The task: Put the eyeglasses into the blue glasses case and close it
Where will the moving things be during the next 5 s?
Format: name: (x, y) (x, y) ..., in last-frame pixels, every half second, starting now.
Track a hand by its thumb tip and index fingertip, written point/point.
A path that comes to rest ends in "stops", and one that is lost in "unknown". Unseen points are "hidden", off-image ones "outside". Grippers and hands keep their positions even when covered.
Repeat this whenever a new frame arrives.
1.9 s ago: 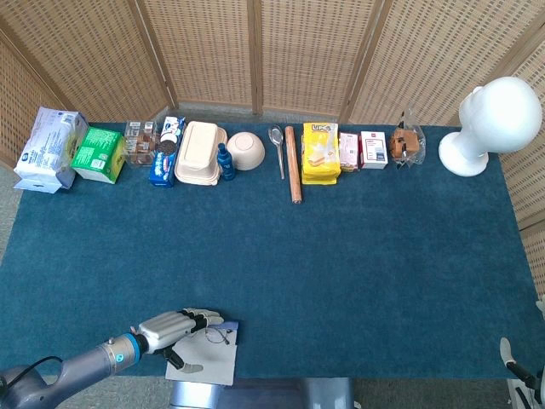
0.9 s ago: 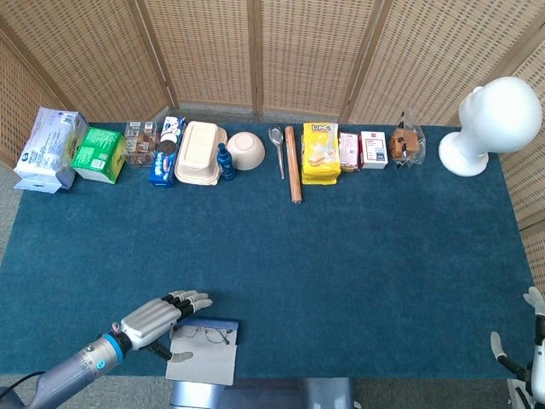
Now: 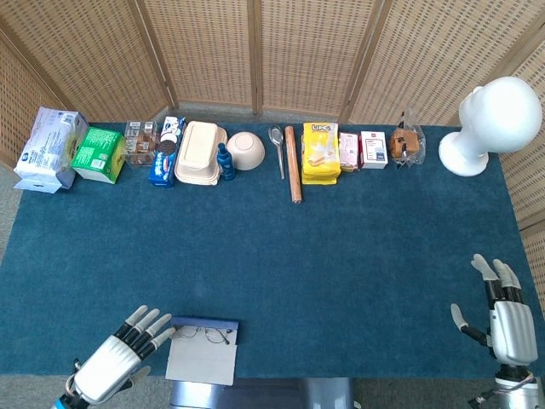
blue glasses case: (203, 349) (203, 349) (203, 349) (203, 349) (203, 349) (203, 349) (203, 349) (204, 347) (207, 343) (210, 338) (212, 332)
thin-framed eyeglasses: (204, 334) (204, 334) (204, 334) (204, 334) (204, 334) (204, 334) (204, 334) (206, 331) (209, 327) (211, 323) (213, 321)
left robot hand: (149, 369)/(175, 330) (142, 379)/(167, 345) (151, 380)/(176, 349) (169, 382)/(192, 354) (176, 392)/(204, 362) (175, 387)/(205, 359) (177, 382)/(206, 354) (178, 379)/(207, 351) (181, 375)/(208, 350) (183, 366)/(206, 340) (184, 354)/(210, 314)
right robot hand: (454, 305)/(473, 262) (437, 303)/(451, 258) (437, 305)/(451, 260) (447, 313)/(463, 268) (456, 318)/(475, 273) (460, 317)/(478, 272) (465, 317)/(485, 272) (469, 318)/(490, 273) (467, 319)/(488, 273) (470, 319)/(490, 275) (475, 321)/(498, 277)

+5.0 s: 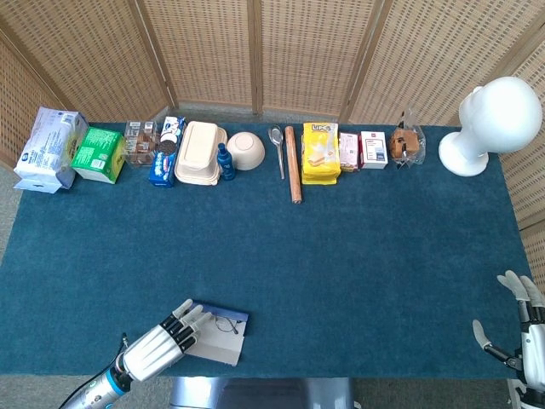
blue glasses case: (212, 332) (212, 329) (213, 329) (215, 326) (215, 322) (217, 312) (218, 304) (219, 294) (220, 281) (221, 274) (221, 271)
thin-framed eyeglasses: (213, 321) (213, 320) (214, 320) (215, 320) (215, 317) (218, 307) (219, 300) (220, 292) (221, 282) hidden hidden
left robot hand: (184, 354)/(210, 314) (184, 349)/(209, 311) (185, 349)/(210, 313) (184, 346)/(208, 312) (184, 331)/(199, 294) (189, 316)/(199, 278) (190, 307)/(197, 268) (193, 298)/(197, 258) (197, 286)/(199, 248) (201, 277)/(201, 239) (202, 269)/(203, 236)
right robot hand: (475, 321)/(498, 277) (477, 321)/(500, 278) (479, 322)/(502, 278) (480, 323)/(504, 279) (483, 325)/(508, 282) (487, 326)/(512, 283) (490, 326)/(516, 284) (493, 327)/(520, 285) (495, 329)/(523, 286) (497, 329)/(525, 287) (500, 330)/(530, 288)

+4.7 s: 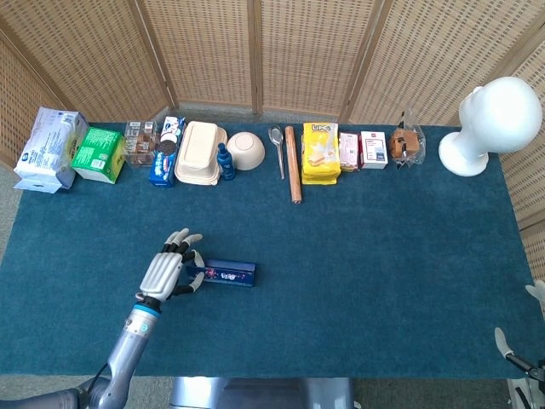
blue glasses case: (221, 272) (222, 270) (222, 269) (222, 269) (222, 269) (222, 269) (223, 268) (228, 263) (226, 256) (231, 262) (232, 263)
left robot hand: (203, 273)/(201, 236) (201, 266)/(205, 236) (199, 261)/(203, 218) (201, 264)/(208, 221) (203, 278)/(217, 235) (207, 290)/(229, 249) (219, 282)/(236, 245) (227, 276)/(232, 248) (225, 269)/(230, 242) (226, 270)/(243, 232) (201, 260)/(213, 217)
right robot hand: (497, 329)/(526, 287) (502, 330)/(532, 289) (505, 332)/(536, 290) (503, 330)/(535, 288) (504, 328)/(536, 288) (509, 328)/(541, 294) (516, 331)/(543, 304) (517, 330)/(543, 304) (515, 330)/(543, 303) (515, 328)/(543, 301) (509, 315)/(539, 280)

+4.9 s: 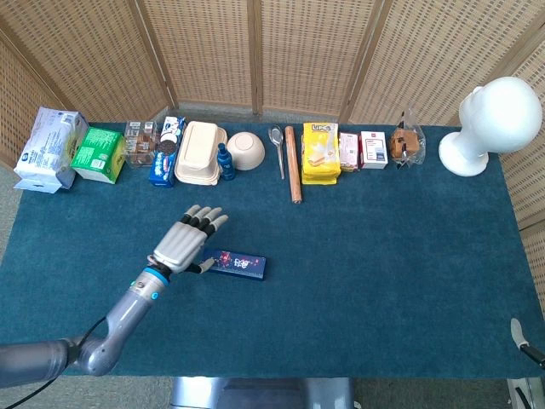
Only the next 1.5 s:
left robot hand: (213, 260)/(227, 217) (155, 259)/(156, 214) (73, 285)/(60, 240) (42, 299)/(23, 257)
right robot hand: (513, 320)/(543, 285) (491, 298)/(517, 260) (467, 288)/(484, 248) (444, 279)/(458, 240)

